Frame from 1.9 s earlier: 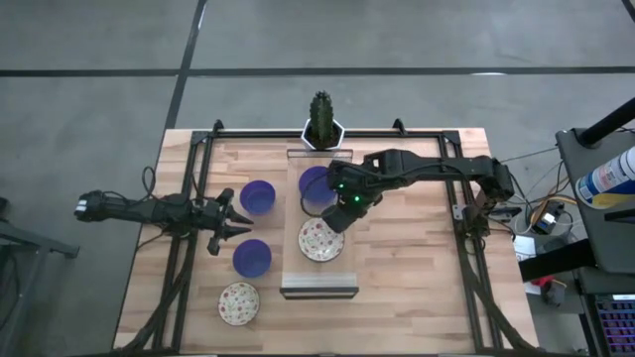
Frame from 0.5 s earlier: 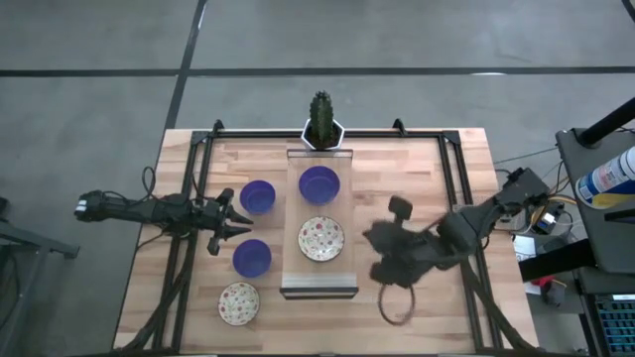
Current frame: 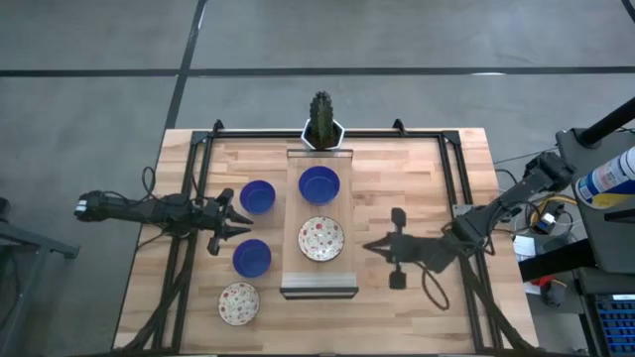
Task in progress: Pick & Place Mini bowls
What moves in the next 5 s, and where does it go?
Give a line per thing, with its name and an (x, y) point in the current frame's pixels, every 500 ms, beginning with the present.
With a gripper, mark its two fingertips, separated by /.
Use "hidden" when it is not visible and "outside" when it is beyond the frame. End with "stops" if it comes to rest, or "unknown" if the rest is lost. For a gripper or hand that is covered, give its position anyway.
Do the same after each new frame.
robot's left gripper: (252, 223)/(251, 230) (252, 223)/(251, 230) (252, 223)/(251, 230) (252, 223)/(251, 230) (251, 221)/(250, 227) (243, 200)/(241, 204) (242, 185)/(242, 191) (254, 196)/(257, 204) (258, 204)/(260, 213) (258, 208)/(259, 217) (254, 211)/(256, 219)
robot's right gripper: (363, 249)/(363, 249) (392, 232)/(392, 231) (411, 226)/(411, 226) (412, 233)/(412, 233) stops

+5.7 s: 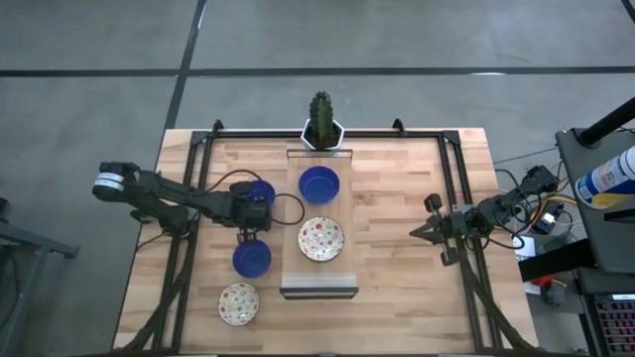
blue mini bowl: (258, 197) (251, 190) (250, 181) (277, 172) (310, 175) (316, 177) (319, 177) (316, 182) stops
robot's left gripper: (254, 208)/(255, 214) (252, 209)/(252, 209) (256, 199)/(256, 199) (277, 191)/(277, 191) (303, 195)/(303, 195) (306, 194)/(306, 194) (309, 194)/(309, 194) (307, 191)/(306, 195) (308, 186)/(307, 191) (303, 183)/(302, 188) (272, 209)/(272, 214)

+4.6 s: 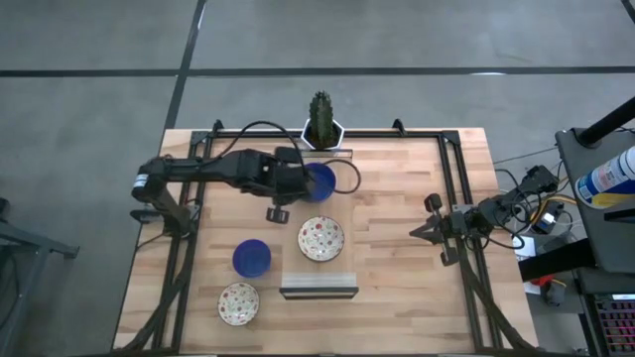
blue mini bowl: (252, 258) (252, 258) (252, 258) (252, 258) (252, 258) (252, 258) (252, 258) (252, 258) (252, 258) (246, 249) (235, 221)
robot's left gripper: (295, 183)/(294, 188) (266, 213)/(266, 217) (250, 232)/(251, 236) (246, 240)/(247, 244) (248, 238)/(250, 241) (254, 252)/(255, 256) (258, 271)/(259, 275) (263, 276)/(263, 280) (260, 275)/(261, 278) (253, 268)/(253, 268) (242, 242)/(242, 242)

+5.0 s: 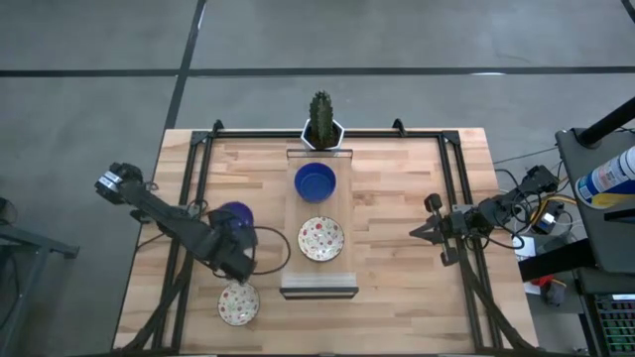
blue mini bowl: (235, 221) (249, 193) (291, 170) (304, 170) (310, 171) (311, 174) stops
robot's left gripper: (242, 242)/(242, 242) (255, 216)/(255, 216) (291, 192)/(291, 192) (304, 185)/(304, 185) (309, 186)/(309, 186) (310, 191)/(310, 191) (310, 193)/(310, 193) (311, 193)/(311, 193) (309, 189)/(309, 195) (311, 187)/(310, 193) (314, 185)/(314, 191)

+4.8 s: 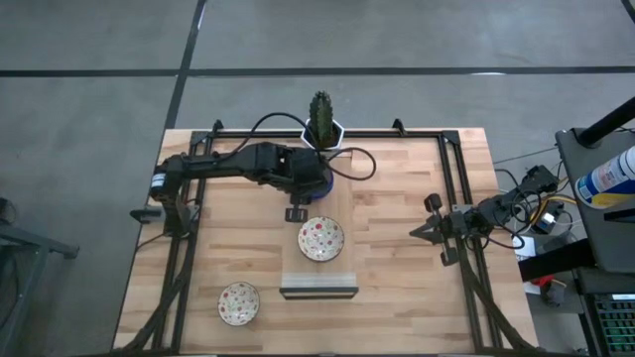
robot's left gripper: (312, 187)/(312, 193) (313, 185)/(312, 191) (309, 175)/(309, 181) (288, 193)/(289, 199) (275, 238)/(275, 245) (261, 265)/(261, 272) (251, 300)/(252, 306) (247, 321)/(248, 327) (250, 324)/(251, 331) (247, 318)/(248, 324) (244, 309)/(245, 311)

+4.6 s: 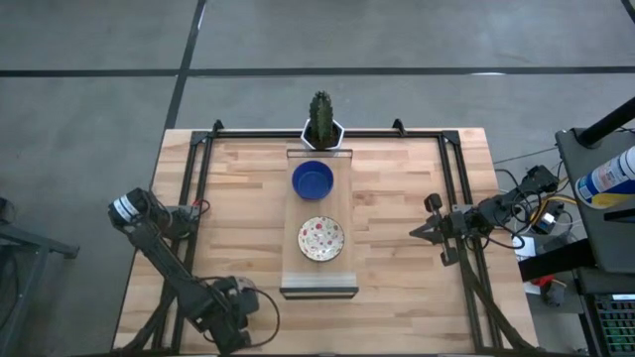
white floral-patterned plate: (237, 297) (235, 291) (234, 284) (232, 278) (233, 265) (242, 252) (261, 238) (283, 226) (312, 222) (316, 229) (318, 233)
robot's left gripper: (246, 317)/(247, 323) (245, 307)/(245, 308) (243, 299)/(243, 299) (240, 296)/(240, 296) (236, 287)/(236, 287) (248, 277)/(248, 277) (263, 262)/(263, 262) (278, 245)/(278, 245) (302, 243)/(302, 243) (306, 246)/(306, 246) (307, 251)/(307, 251)

